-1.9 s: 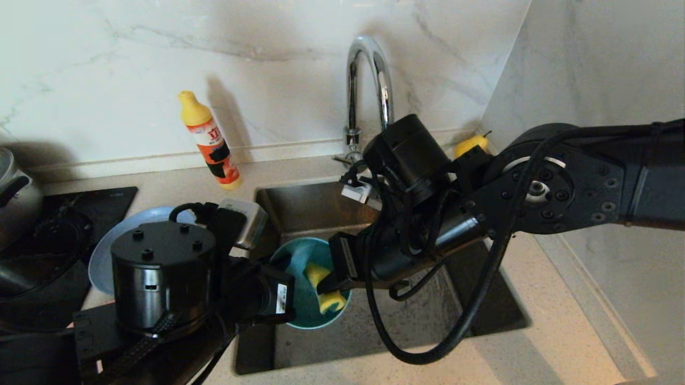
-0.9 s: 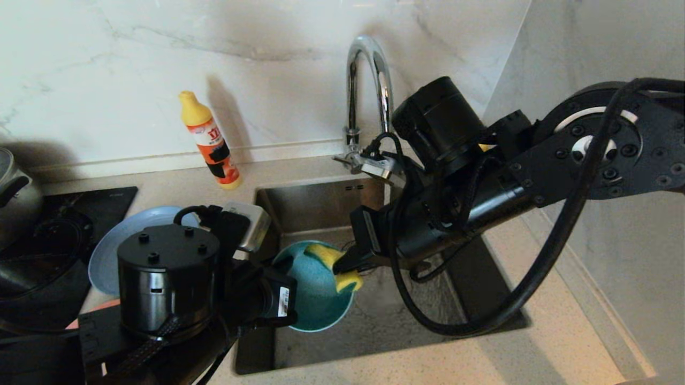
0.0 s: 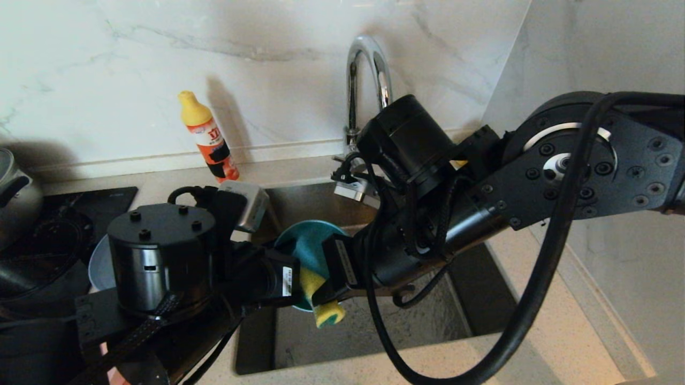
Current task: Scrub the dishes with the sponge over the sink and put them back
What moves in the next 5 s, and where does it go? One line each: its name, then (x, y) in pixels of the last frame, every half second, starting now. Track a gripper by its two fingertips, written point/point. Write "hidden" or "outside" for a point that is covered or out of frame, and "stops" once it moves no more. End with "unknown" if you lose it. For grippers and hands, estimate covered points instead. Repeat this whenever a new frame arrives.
teal bowl: (314, 266) (314, 269) (314, 271) (310, 265) (309, 256) (308, 253) (306, 252) (306, 252) (326, 245) (354, 236) (366, 231)
yellow and green sponge: (320, 297) (324, 278) (340, 259) (339, 275) (327, 297) (329, 286) (348, 256) (378, 234) (445, 221) (513, 223) (540, 231)
robot's left gripper: (287, 240)/(290, 241) (287, 243)/(289, 244) (287, 245)/(289, 246) (283, 240)/(285, 240) (282, 232)/(284, 232) (279, 230)/(281, 231) (278, 231)/(280, 231) (278, 231)/(280, 231) (294, 226)/(296, 227) (329, 228)/(331, 228) (337, 229)/(339, 229)
robot's right gripper: (318, 298)/(320, 298) (319, 282)/(320, 282) (342, 255)/(343, 255) (351, 278)/(352, 278) (324, 304)/(325, 304) (332, 290)/(333, 290) (361, 256)/(362, 256) (388, 233)/(389, 233) (441, 216)/(441, 217) (523, 227)/(524, 227) (544, 239)/(544, 240)

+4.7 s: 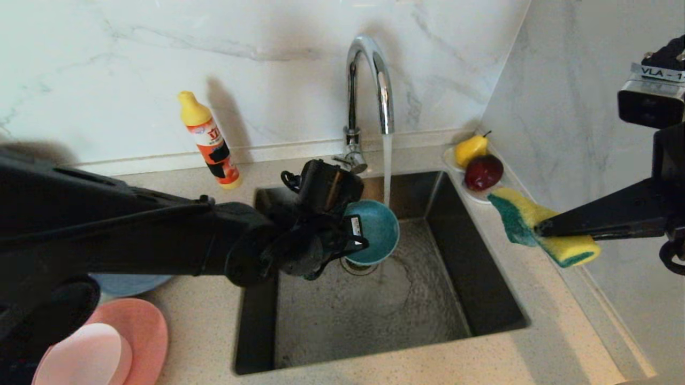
teal bowl: (366, 232) (366, 231) (365, 230) (363, 228) (333, 216) (307, 199) (288, 157) (260, 99) (242, 72) (247, 85) (231, 100)
yellow and green sponge: (543, 229) (538, 233) (533, 237) (528, 241) (520, 241) (513, 243) (507, 245) (502, 246) stops
robot's left gripper: (336, 230)/(338, 229) (341, 225)/(342, 225) (344, 223)/(346, 223) (339, 233)/(341, 233) (302, 229)/(303, 229) (275, 191)/(276, 191) (254, 149)/(256, 149) (226, 93)/(228, 93) (183, 47)/(185, 46) (172, 37)/(175, 37) (223, 107)/(225, 107)
robot's right gripper: (542, 229)/(543, 230) (541, 247)/(541, 247) (537, 239)/(538, 240) (530, 242)/(531, 243) (530, 251)/(530, 252) (515, 243)/(516, 244) (507, 247)/(508, 247) (504, 245)/(505, 246) (499, 247)/(500, 248) (498, 249)/(499, 249) (504, 250)/(505, 250)

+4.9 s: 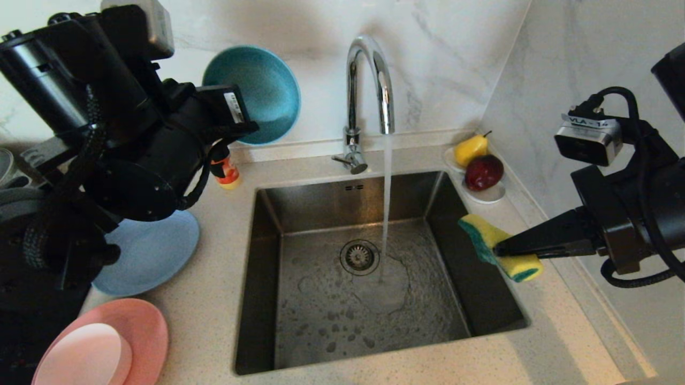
teal bowl: (252, 95) (175, 114) (99, 133) (28, 153) (30, 194) (27, 216) (35, 228) (38, 235) (40, 241) stops
yellow and green sponge: (500, 248) (511, 251) (522, 255) (531, 257) (517, 251) (502, 251) (496, 252) (496, 252) (496, 252) (500, 251) (504, 251)
robot's left gripper: (214, 91)/(216, 91) (191, 150)/(193, 150) (65, 170)/(67, 168) outside (3, 223)/(4, 222) outside/(1, 243) (10, 256)/(12, 254) (17, 264)/(21, 260) outside/(26, 237) outside/(3, 201) outside
robot's right gripper: (502, 250)/(502, 251) (514, 251)/(515, 252) (528, 251)/(529, 251) (534, 260)/(534, 261) (518, 252)/(519, 253) (504, 253)/(505, 253) (498, 254)/(499, 254) (496, 253)/(496, 254) (497, 254)/(498, 255) (500, 256)/(501, 256) (507, 253)/(507, 253)

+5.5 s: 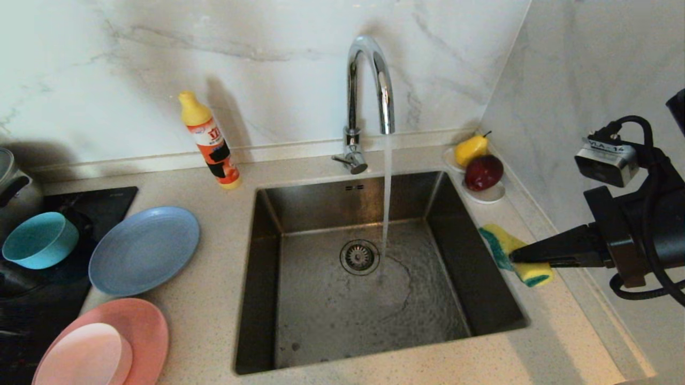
yellow and green sponge: (514, 255) (514, 257) (515, 260) (516, 263) (514, 261) (511, 258) (510, 257) (508, 256) (511, 259) (514, 261) (531, 260)
pink bowl: (81, 365) (81, 365) (81, 365) (81, 365) (83, 361) (84, 358) (96, 350) (109, 341) (90, 318) (56, 261) (119, 239)
robot's left gripper: (11, 332)/(21, 328) (12, 366)/(63, 347) (26, 377)/(89, 353) (40, 379)/(107, 350) (55, 372)/(121, 343) (55, 372)/(121, 343) (69, 365)/(105, 350) (85, 359)/(89, 357) (64, 339)/(65, 338) (22, 281)/(23, 281) (39, 226)/(40, 225)

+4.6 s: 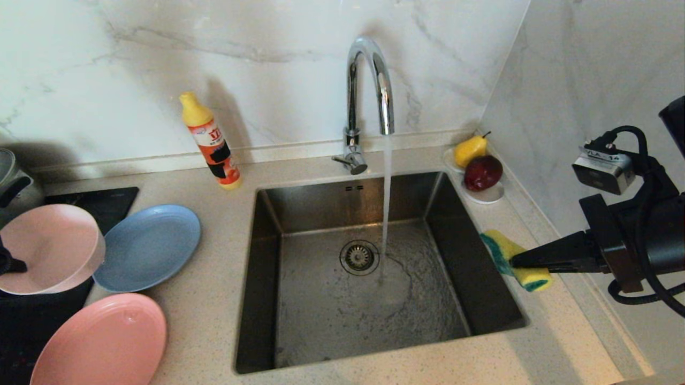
yellow and green sponge: (515, 261) (535, 260) (556, 259) (576, 258) (580, 258) (575, 258) (572, 262) (569, 266) (567, 270) stops
pink bowl: (49, 249) (137, 236) (224, 223) (312, 211) (360, 218) (371, 224) (352, 220) (332, 215) (313, 202) (299, 166) (285, 131)
robot's left gripper: (17, 271)/(18, 271) (60, 217)/(61, 217) (185, 210)/(186, 209) (283, 219)/(284, 219) (332, 227)/(333, 227) (346, 233)/(346, 232) (348, 240)/(348, 240) (318, 232)/(318, 232) (271, 204)/(272, 204) (248, 169)/(249, 169) (240, 120)/(241, 120)
robot's right gripper: (517, 262)/(518, 262) (526, 260)/(527, 261) (548, 251)/(548, 252) (578, 261)/(579, 262) (582, 260)/(582, 260) (577, 260)/(578, 260) (574, 260)/(575, 261) (571, 268)/(571, 269) (569, 273)/(570, 273) (570, 278)/(571, 279) (568, 279)/(568, 280)

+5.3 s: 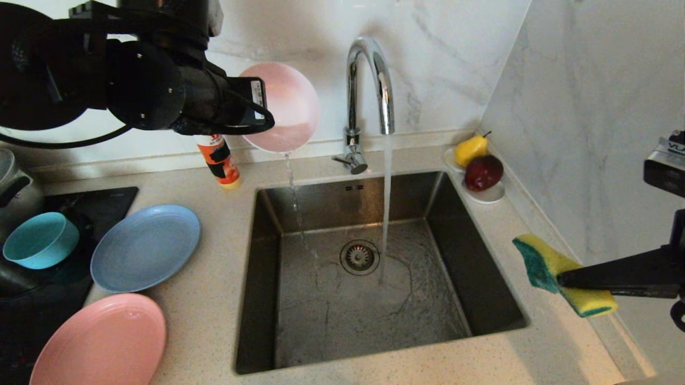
yellow and green sponge: (563, 276) (552, 270) (546, 267) (545, 270) (549, 276) (506, 316) (426, 341) (368, 333) (357, 309) (356, 294) (356, 281)
pink bowl: (276, 107) (283, 84) (287, 71) (286, 80) (288, 159) (303, 230) (329, 242) (345, 241) (344, 246) stops
robot's left gripper: (237, 107)/(237, 107) (263, 73)/(264, 73) (261, 76)/(261, 76) (260, 80)/(261, 80) (262, 157)/(263, 157) (275, 223)/(275, 224) (299, 233)/(300, 233) (312, 232)/(313, 232) (309, 238)/(310, 238) (308, 236)/(309, 236) (310, 242)/(311, 242)
robot's right gripper: (565, 278)/(565, 278) (554, 272)/(554, 272) (547, 270)/(548, 270) (546, 272)/(547, 273) (550, 278)/(551, 279) (508, 321)/(508, 321) (422, 346)/(423, 346) (366, 335)/(367, 335) (360, 307)/(361, 308) (360, 295)/(361, 295) (357, 277)/(357, 278)

